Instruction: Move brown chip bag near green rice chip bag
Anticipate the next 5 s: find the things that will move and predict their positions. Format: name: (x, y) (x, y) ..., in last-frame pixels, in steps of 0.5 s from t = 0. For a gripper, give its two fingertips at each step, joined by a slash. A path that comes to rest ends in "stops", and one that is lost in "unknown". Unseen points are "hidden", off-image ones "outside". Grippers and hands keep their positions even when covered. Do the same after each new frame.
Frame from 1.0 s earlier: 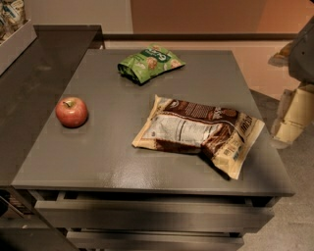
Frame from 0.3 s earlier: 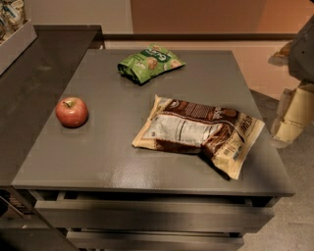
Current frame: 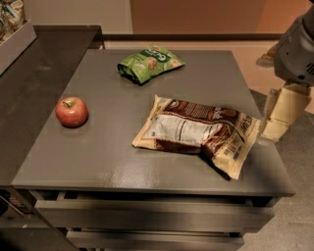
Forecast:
brown chip bag: (198, 133) (198, 133) (198, 133) (198, 133) (198, 133) (198, 132) (199, 130) (197, 124) (194, 112) (190, 89) (186, 70)
robot gripper: (261, 142)/(258, 63) (235, 142)/(233, 70) (215, 146)/(215, 78) (203, 152)/(206, 88) (197, 155)/(205, 98) (194, 153)/(203, 108) (193, 144)/(200, 121) (194, 133)/(199, 115) (194, 117)/(198, 102) (192, 93)/(196, 79) (191, 72)/(194, 59)

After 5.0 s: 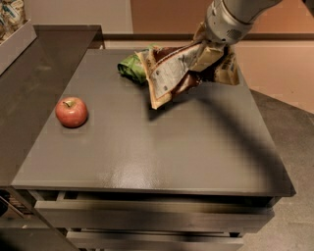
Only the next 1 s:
brown chip bag: (186, 70) (186, 64) (184, 60)
robot gripper: (191, 72)/(194, 59) (190, 66)/(192, 53) (189, 61)/(191, 50)

